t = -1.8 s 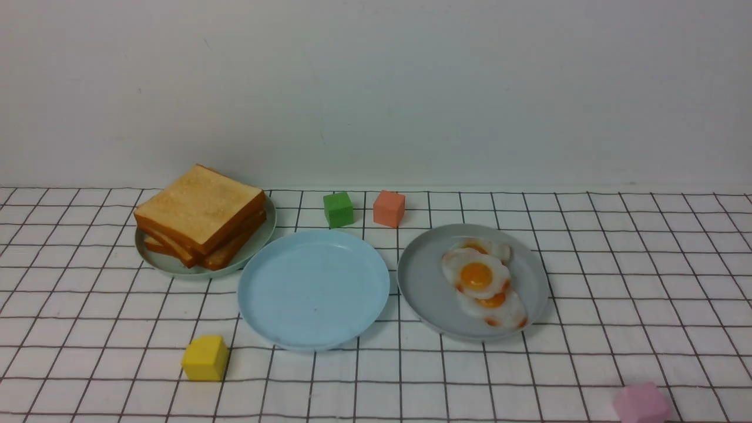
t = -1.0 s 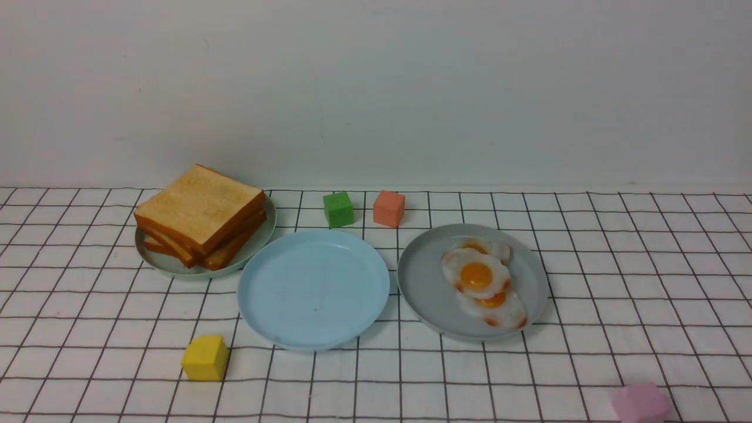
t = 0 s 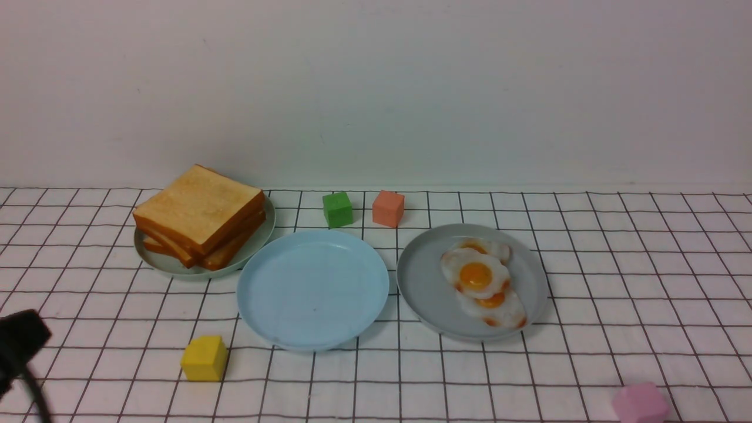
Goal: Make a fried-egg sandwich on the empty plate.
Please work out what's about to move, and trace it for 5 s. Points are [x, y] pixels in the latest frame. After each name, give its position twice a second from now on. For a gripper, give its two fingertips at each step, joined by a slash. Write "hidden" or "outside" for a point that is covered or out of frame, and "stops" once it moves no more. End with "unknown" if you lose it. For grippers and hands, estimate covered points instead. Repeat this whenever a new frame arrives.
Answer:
toast slice: [200, 208] [200, 208] [200, 208] [200, 208] [199, 208] [199, 208] [198, 205] [197, 192] [276, 242] [306, 270] [310, 282]
robot's left gripper: [24, 326]/[31, 322] [199, 311]/[200, 311] [239, 287]/[240, 287] [220, 228]/[220, 228] [202, 196]/[226, 208] [213, 208]/[247, 232] [221, 215]/[233, 225] [219, 183]/[230, 189] [327, 253]/[335, 262] [325, 269]/[335, 281] [322, 227]/[363, 255]
robot's right gripper: outside outside outside outside outside outside outside outside outside outside [712, 302]/[722, 297]

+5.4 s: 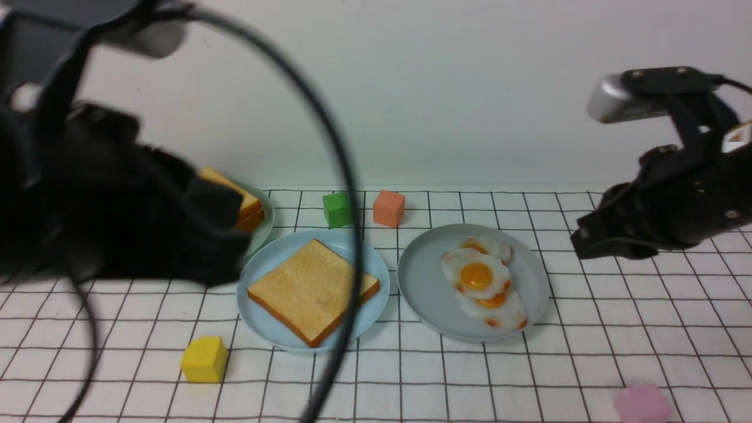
fried egg: [476, 274] [476, 274] [476, 274] [476, 274] [474, 274] [470, 274] [461, 265] [380, 262] [318, 274] [311, 281] [312, 284]
robot's left gripper: [232, 203]/[232, 203] [95, 335]/[95, 335] [98, 335]/[98, 335] [97, 337]/[97, 337] [99, 340]/[99, 340] [99, 340]/[99, 340] [99, 341]/[99, 341] [96, 338]/[97, 338] [79, 316]/[79, 316] [76, 319]/[78, 320] [156, 348]/[158, 349]
robot's right gripper: [577, 247]/[588, 243] [470, 279]/[497, 258] [486, 271]/[530, 258] [477, 256]/[513, 272] [476, 262]/[509, 281] [479, 264]/[501, 276] [486, 267]/[492, 270] [408, 225]/[412, 228] [327, 259]/[331, 263] [339, 267]/[366, 284] [482, 228]/[490, 226]

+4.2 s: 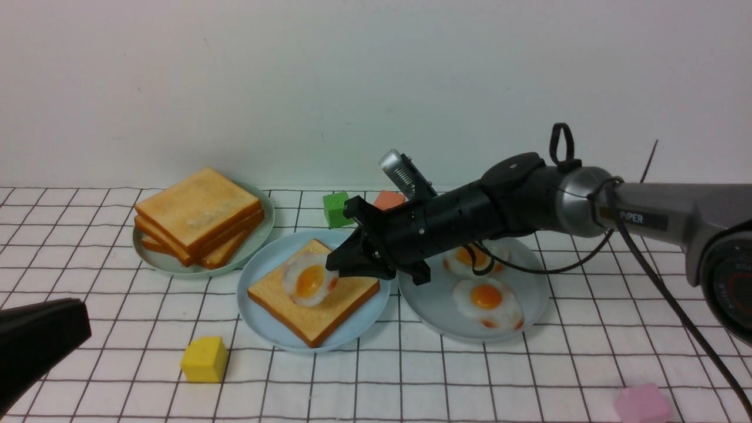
toast slice: [197, 213] [197, 213] [197, 213] [197, 213] [197, 213] [197, 213] [197, 211] [195, 193] [208, 181] [248, 212] [288, 243]
robot's left gripper: [79, 315]/[79, 315] [77, 344]/[79, 345] [202, 349]/[203, 349] [232, 296]/[232, 296] [178, 227]/[178, 227] [182, 198]/[206, 210] [184, 222]/[215, 241] [192, 218]/[204, 225] [222, 195]/[226, 197] [303, 244]/[307, 247] [312, 271]/[315, 275]
robot's right gripper: [327, 262]/[334, 268] [380, 234]/[408, 245] [538, 275]/[541, 274] [637, 357]/[640, 355] [638, 294]/[641, 292] [638, 303]/[642, 300] [635, 309]/[641, 306] [636, 319]/[643, 314] [636, 320]/[644, 315] [641, 338]/[650, 332] [642, 341]/[651, 334]

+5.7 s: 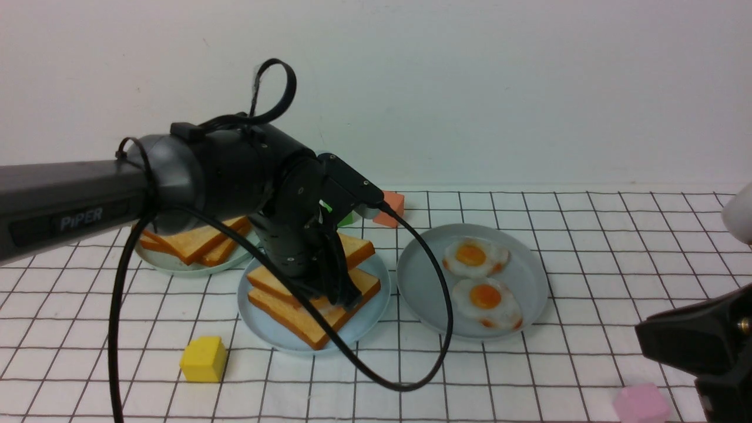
robot's left gripper: [310, 279]/[321, 290] [317, 286]/[339, 302] [270, 155]/[270, 155] [90, 404]/[90, 404] [71, 400]/[71, 400] [71, 400]/[71, 400] [71, 400]/[71, 400] [71, 402]/[72, 403] [72, 403]/[75, 406] [71, 403]/[74, 405] outside
robot's right gripper: [642, 341]/[652, 334] [642, 341]/[652, 334] [648, 338]/[658, 330] [659, 327]/[669, 322] [666, 330]/[666, 330] [730, 301]/[731, 301] outside outside stops

